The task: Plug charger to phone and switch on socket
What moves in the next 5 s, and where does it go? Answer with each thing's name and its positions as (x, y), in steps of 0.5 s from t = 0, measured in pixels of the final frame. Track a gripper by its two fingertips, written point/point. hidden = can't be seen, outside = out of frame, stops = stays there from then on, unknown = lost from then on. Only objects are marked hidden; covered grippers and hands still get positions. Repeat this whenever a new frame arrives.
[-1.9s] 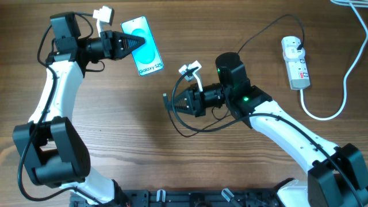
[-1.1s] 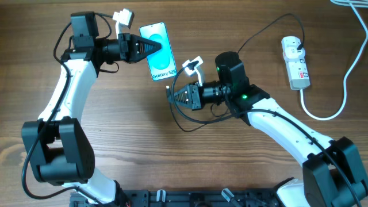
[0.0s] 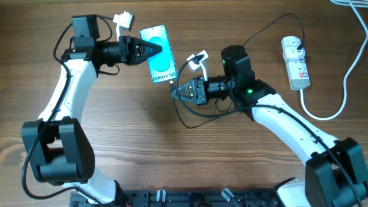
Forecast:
Galaxy phone with turquoise screen: (159, 54) (162, 55) (164, 56) (165, 57) (164, 56) (161, 63) (156, 56) (159, 56) (160, 60) (161, 65) (161, 68)
black charger cable plug: (172, 86) (171, 89) (171, 89) (171, 90) (170, 89) (169, 95) (164, 89) (167, 88) (167, 92) (168, 97) (168, 100)
robot's left gripper: (160, 49)/(160, 49) (161, 50)/(161, 50) (167, 52)/(167, 52) (167, 52)/(167, 52) (166, 52)/(166, 52) (164, 59)/(164, 59) (157, 51)/(157, 51) (161, 51)/(161, 51) (162, 51)/(162, 51) (163, 62)/(163, 62) (163, 65)/(163, 65)
robot's right gripper: (172, 94)/(173, 94) (172, 97)/(172, 97) (172, 97)/(172, 97) (172, 97)/(172, 97) (171, 96)/(171, 96) (170, 100)/(170, 100) (171, 97)/(173, 96) (165, 99)/(168, 98) (164, 96)/(165, 96) (164, 106)/(164, 106) (163, 108)/(164, 108)

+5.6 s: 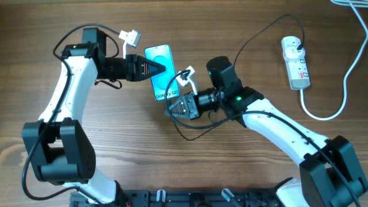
Galaxy phone with turquoise screen: (162, 72) (158, 70) (155, 68) (152, 67) (154, 72) (154, 75) (157, 79) (164, 85) (183, 86) (190, 90) (190, 92)
black charger cable plug: (168, 104) (167, 102) (165, 99) (164, 98) (164, 103) (163, 107) (163, 111) (169, 115) (185, 114) (192, 115) (193, 116)
robot's left gripper: (165, 70)/(165, 70) (164, 72)/(164, 72) (154, 65)/(154, 65) (154, 65)/(154, 64) (156, 69)/(157, 69) (158, 72)/(158, 72) (160, 76)/(160, 76) (163, 80)/(163, 80) (188, 79)/(188, 79) (193, 90)/(193, 89) (190, 92)/(193, 90)
robot's right gripper: (166, 111)/(166, 111) (166, 104)/(169, 102) (169, 98)/(174, 96) (164, 103)/(164, 103) (163, 108)/(163, 107) (161, 111)/(161, 111) (162, 116)/(163, 116) (184, 102)/(192, 101) (219, 106)/(238, 99) (222, 110)/(243, 105) (221, 111)/(244, 105)

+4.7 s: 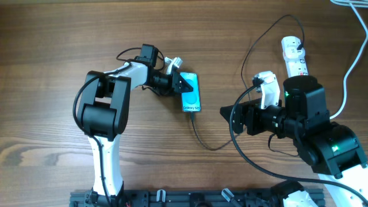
robot's left gripper: (192, 90)/(193, 90) (190, 92)/(193, 90) (189, 94)/(192, 92) (182, 93)/(185, 91) (182, 91)/(184, 88) (157, 86)/(157, 86) (149, 86)/(149, 86) (148, 87)/(148, 87) (148, 87)/(148, 87) (137, 79)/(137, 79) (99, 99)/(103, 97)
robot's right gripper: (222, 110)/(243, 105) (222, 110)/(245, 104) (220, 104)/(246, 100) (224, 93)/(251, 101) (239, 89)/(252, 98) (226, 97)/(226, 98) (213, 100)/(213, 100) (209, 104)/(210, 104) (205, 107)/(206, 108) (261, 72)/(261, 72) (312, 62)/(312, 62)

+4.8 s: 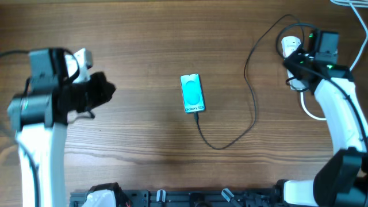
robot's left gripper: (114, 88)/(114, 88) (91, 111)/(104, 107) (90, 111)/(105, 106) (90, 111)/(105, 106) (90, 111)/(105, 106) (91, 112)/(105, 107) (91, 114)/(106, 108) (90, 116)/(107, 109) (81, 119)/(112, 106) stops
robot's right gripper: (296, 64)/(296, 64) (306, 63)/(306, 63) (306, 59)/(306, 59) (301, 60)/(302, 61) (305, 60)/(305, 60) (305, 58)/(305, 58) (302, 60)/(302, 60) (289, 67)/(289, 67) (307, 49)/(307, 50) (311, 89)/(340, 100) (303, 116)/(342, 129)

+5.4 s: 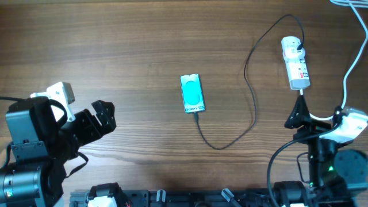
robot's left gripper: (81, 119)/(112, 106) (81, 119)/(112, 106) (81, 119)/(112, 106) (81, 119)/(112, 106) (81, 119)/(112, 106) (83, 113)/(116, 108) (98, 108)/(127, 107) (107, 109)/(135, 111) stops
robot's right gripper: (300, 97)/(335, 106) (283, 99)/(314, 102) (280, 102)/(309, 107) (277, 104)/(308, 106) stops

